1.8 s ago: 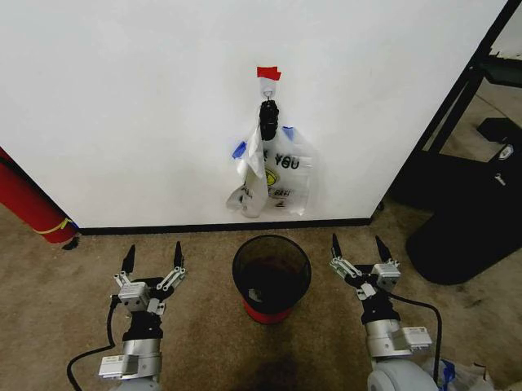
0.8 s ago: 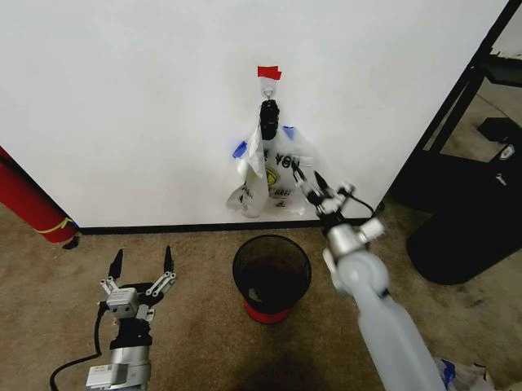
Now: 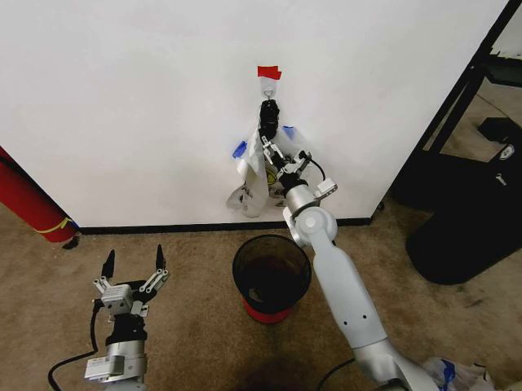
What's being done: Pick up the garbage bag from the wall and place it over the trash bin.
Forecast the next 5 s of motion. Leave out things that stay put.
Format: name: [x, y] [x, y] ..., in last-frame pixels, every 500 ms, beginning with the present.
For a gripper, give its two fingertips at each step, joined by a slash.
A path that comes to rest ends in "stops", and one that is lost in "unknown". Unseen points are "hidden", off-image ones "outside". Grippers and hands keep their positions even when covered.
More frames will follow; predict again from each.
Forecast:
translucent plastic bag with blue handles: [272, 170] [272, 170] [272, 170] [272, 170] [272, 170] [272, 170] [275, 173] [279, 176] [283, 178] [280, 176] [272, 171]
robot's left gripper: [114, 252]/[157, 246] [112, 252]/[156, 247] [114, 254]/[157, 248] [117, 254]/[161, 249] [117, 253]/[161, 248] [117, 253]/[161, 248] [121, 253]/[164, 248] [124, 252]/[166, 248] [129, 246]/[170, 242] stops
robot's right gripper: [272, 145]/[261, 130] [271, 138]/[265, 129] [271, 137]/[267, 131] [278, 144]/[269, 130] [271, 137]/[267, 131] [268, 133]/[268, 133] [274, 152]/[274, 152] [285, 180]/[285, 180] [306, 215]/[306, 215] [316, 248]/[316, 248] [304, 220]/[298, 219]

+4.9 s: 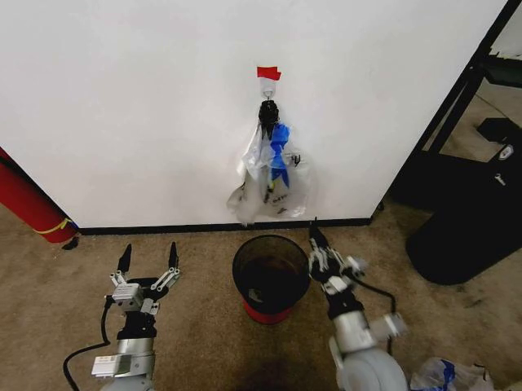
translucent plastic bag with blue handles: [273, 172] [272, 171] [272, 171] [272, 171] [273, 172] [276, 183] [282, 194] [292, 199] [308, 203] [312, 198] [300, 187]
robot's left gripper: [131, 246]/[172, 243] [128, 245]/[170, 243] [128, 248]/[170, 245] [129, 245]/[170, 242] [129, 246]/[170, 243] [134, 244]/[175, 242] [137, 245]/[179, 244] [139, 244]/[181, 244] [140, 246]/[181, 246] [145, 243]/[186, 241] [206, 215]/[237, 212]
robot's right gripper: [312, 229]/[310, 228] [287, 202]/[273, 199] [277, 196]/[263, 187] [267, 187]/[261, 184] [266, 188]/[266, 188] [288, 212]/[288, 212] [305, 241]/[305, 241] [317, 257]/[317, 257] [335, 272]/[335, 272] [334, 259]/[334, 259] [326, 228]/[326, 228]

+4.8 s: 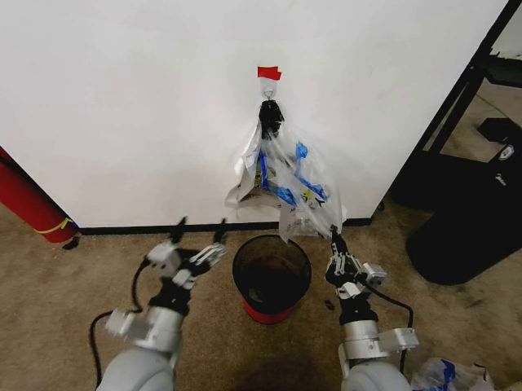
translucent plastic bag with blue handles: [302, 187] [295, 186] [298, 187] [299, 187] [299, 187] [291, 187] [277, 186] [274, 185] [272, 184] [271, 184] [272, 189]
robot's left gripper: [195, 216]/[230, 217] [234, 204]/[259, 193] [252, 198]/[273, 182] [260, 193]/[276, 181] [264, 186]/[268, 182] [258, 181]/[258, 181] [264, 186]/[264, 186] [270, 186]/[270, 186] [267, 185]/[267, 185] [267, 185]/[267, 185] [261, 190]/[262, 189]
robot's right gripper: [334, 233]/[334, 233] [326, 231]/[325, 231] [331, 230]/[331, 230] [331, 229]/[331, 229] [329, 230]/[329, 230] [335, 231]/[332, 230] [362, 225]/[338, 229] [331, 183]/[302, 204] [293, 179]/[273, 201] [275, 185]/[268, 194] [276, 185]/[276, 185]

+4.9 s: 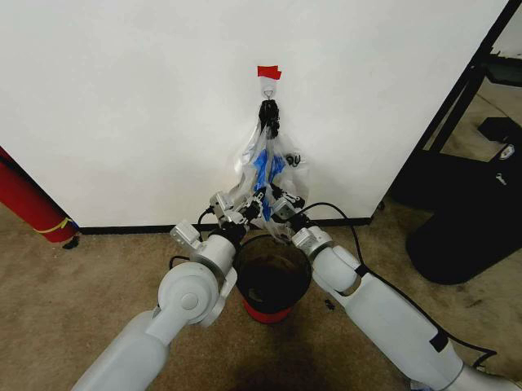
translucent plastic bag with blue handles: [271, 187] [278, 197] [285, 208] [298, 200] [295, 199] [281, 226] [268, 237] [270, 248] [272, 257] [274, 265] [275, 273]
robot's left gripper: [263, 189]/[264, 189] [250, 196]/[250, 196] [246, 224]/[246, 224] [234, 199]/[234, 199] [211, 187]/[211, 187] [222, 204]/[222, 204] [226, 217]/[226, 216] [224, 243]/[224, 243] [220, 256]/[220, 256] [219, 275]/[219, 275] [220, 289]/[220, 289]
robot's right gripper: [273, 186]/[273, 186] [305, 202]/[304, 202] [333, 223]/[333, 223] [369, 183]/[368, 183] [375, 181]/[375, 181] [332, 204]/[332, 204] [310, 224]/[310, 224] [318, 243]/[318, 243] [319, 266]/[319, 266] [334, 283]/[334, 283] [332, 294]/[332, 294]

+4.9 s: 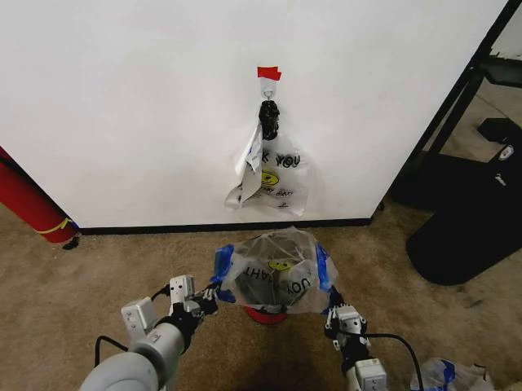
translucent plastic bag with blue handles: [276, 271] [273, 279] [270, 286] stops
robot's left gripper: [220, 284]/[221, 284] [218, 302]/[218, 302] [213, 301]/[213, 301] [212, 296]/[212, 296] [210, 288]/[211, 288] [210, 285]/[212, 284] [201, 306]/[223, 305] [185, 288]/[222, 289] [218, 240]/[248, 259] [258, 229]/[279, 249] [258, 228]/[273, 243]
robot's right gripper: [332, 291]/[331, 291] [333, 299]/[333, 299] [324, 285]/[324, 285] [325, 278]/[325, 278] [324, 273]/[324, 273] [330, 274]/[325, 274] [351, 289]/[328, 292] [373, 277]/[336, 281] [408, 262]/[364, 261] [473, 283]/[420, 271] [468, 280]/[417, 269]

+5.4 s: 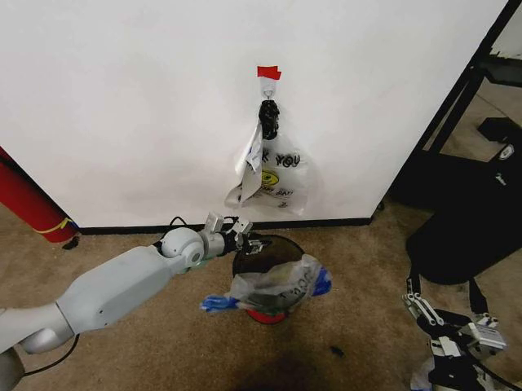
translucent plastic bag with blue handles: [272, 287] [266, 284] [260, 282] [254, 279] [252, 278] [250, 277] [250, 277] [251, 277] [251, 276] [250, 274] [244, 261]
black mesh trash bin with red base: [272, 278] [262, 275] [251, 272] [241, 270] [238, 270] stops
robot's left gripper: [263, 236]/[270, 242] [260, 240]/[261, 240] [223, 238]/[224, 238] [210, 254]/[211, 254] [201, 258]/[211, 256] [203, 224]/[232, 234] [247, 240]/[274, 256] [246, 247]/[267, 260] [252, 251]/[259, 255] [237, 247]/[238, 247] [212, 243]/[212, 243]
robot's right gripper: [467, 279]/[417, 267] [462, 275]/[413, 264] [433, 259]/[388, 250] [413, 256]/[370, 250] [413, 256]/[370, 249] [408, 258]/[367, 250] [409, 263]/[370, 253] [407, 261]/[368, 251] [404, 260]/[366, 250] [387, 261]/[351, 253] [340, 257]/[309, 254]

